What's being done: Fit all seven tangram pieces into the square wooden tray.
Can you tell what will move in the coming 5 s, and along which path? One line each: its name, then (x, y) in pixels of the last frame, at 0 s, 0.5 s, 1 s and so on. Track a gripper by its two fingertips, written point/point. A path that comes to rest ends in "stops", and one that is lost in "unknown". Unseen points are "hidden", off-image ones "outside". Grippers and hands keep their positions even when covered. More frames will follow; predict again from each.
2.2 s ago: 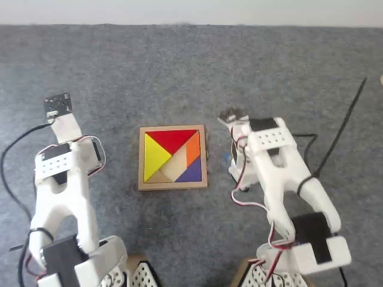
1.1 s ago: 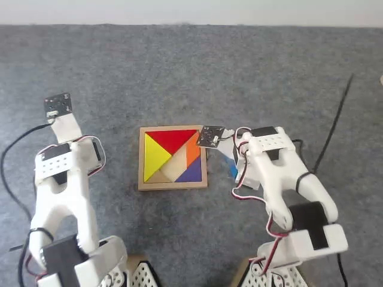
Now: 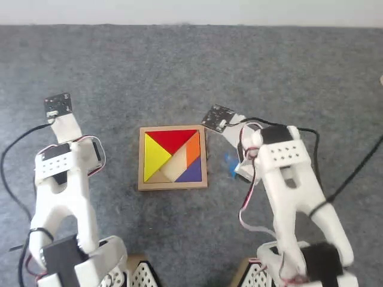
small blue triangle piece: (235, 169) hidden hidden hidden hidden (235, 169) (235, 169) (236, 173) (237, 177) (238, 182) hidden
right gripper: (248, 156)/(251, 151) (188, 158)/(191, 154) (172, 165)/(176, 160) (171, 167)/(177, 159) (188, 152)/(197, 145) (226, 154)/(237, 150) (230, 160)/(242, 159) (232, 163)/(241, 161) (235, 165)/(242, 162) (238, 167)/(244, 163) (227, 179)/(237, 172)

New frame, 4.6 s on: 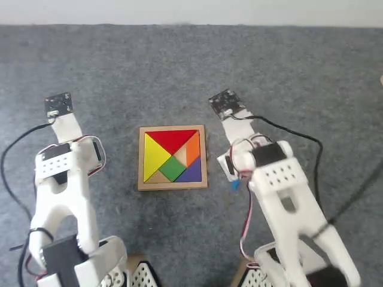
small blue triangle piece: (238, 182) hidden hidden hidden hidden hidden hidden hidden (237, 133) hidden hidden
right gripper: (238, 160)/(247, 154) (229, 180)/(238, 173) (235, 185)/(244, 178) (236, 184)/(241, 180) (244, 179)/(248, 176) (245, 178)/(249, 175) (244, 168)/(248, 165) (243, 155)/(248, 152) (232, 136)/(237, 134) (198, 148)/(203, 145) (181, 154)/(186, 150)

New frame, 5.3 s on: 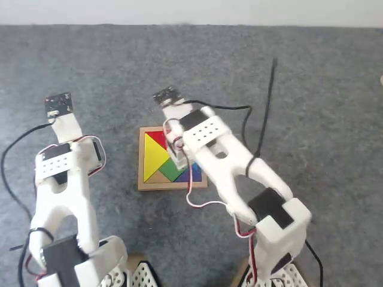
right gripper: (186, 152)/(191, 149) (227, 136)/(235, 134) (232, 138)/(242, 135) (214, 150)/(223, 146) (239, 140)/(249, 137) (265, 129)/(275, 128) (268, 128)/(278, 128) (239, 144)/(247, 142) (210, 160)/(215, 156) (194, 164)/(199, 159) (189, 158)/(193, 154)

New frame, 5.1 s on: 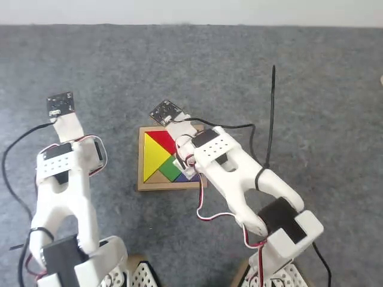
left gripper: (78, 161)/(84, 159) (88, 159)/(94, 157) (99, 156)/(105, 156) (156, 149)/(161, 151) (175, 153)/(180, 155) (157, 149)/(163, 150) (132, 145)/(138, 145) (120, 153)/(125, 154) (118, 170)/(124, 170) (119, 184)/(124, 185) (119, 185)/(124, 186)
right gripper: (187, 157)/(191, 153) (205, 147)/(211, 143) (223, 137)/(231, 133) (257, 140)/(264, 139) (265, 143)/(271, 142) (264, 143)/(271, 142) (261, 147)/(267, 146) (255, 150)/(260, 150) (256, 175)/(261, 174) (259, 199)/(264, 197) (259, 199)/(264, 197)

